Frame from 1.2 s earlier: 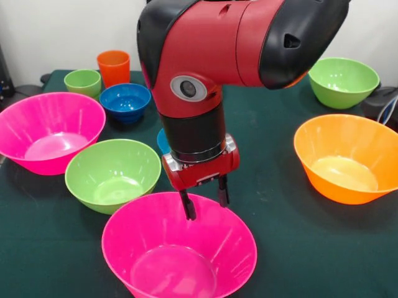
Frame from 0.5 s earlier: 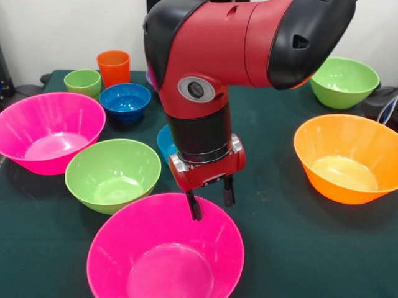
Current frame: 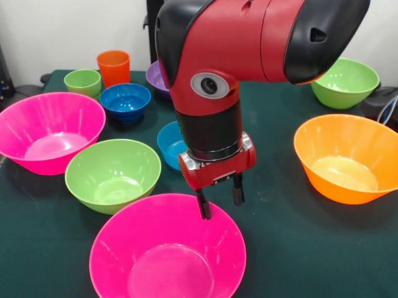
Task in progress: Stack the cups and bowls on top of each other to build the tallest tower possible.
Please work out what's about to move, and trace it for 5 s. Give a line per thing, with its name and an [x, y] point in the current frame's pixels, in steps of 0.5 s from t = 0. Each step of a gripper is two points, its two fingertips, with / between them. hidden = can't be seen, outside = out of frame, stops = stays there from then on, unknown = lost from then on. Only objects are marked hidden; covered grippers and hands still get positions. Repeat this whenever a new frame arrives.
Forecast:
large pink bowl: [168, 254] [168, 254] [168, 254] [168, 254] [169, 253] [167, 252] [161, 257] [164, 254] [177, 241] [195, 225] [207, 210]
gripper: [234, 206]/[210, 216] [236, 206]/[211, 216] [232, 207]/[208, 216] [229, 207]/[205, 216] [226, 211]/[201, 220] [220, 216]/[208, 220] [221, 225]/[215, 227] [221, 224]/[216, 226] [226, 209]/[221, 211] [243, 191]/[239, 192] [255, 177]/[251, 178]

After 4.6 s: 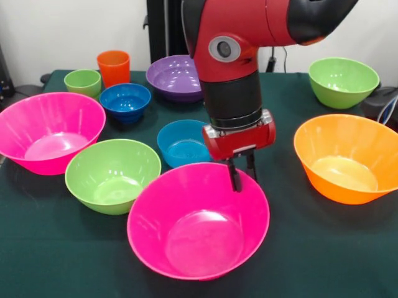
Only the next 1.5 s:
large pink bowl: [198, 222] [210, 207] [217, 195] [220, 186]
gripper: [248, 188]/[243, 189] [256, 173]/[251, 174] [260, 162]/[255, 163] [265, 154]/[261, 155]

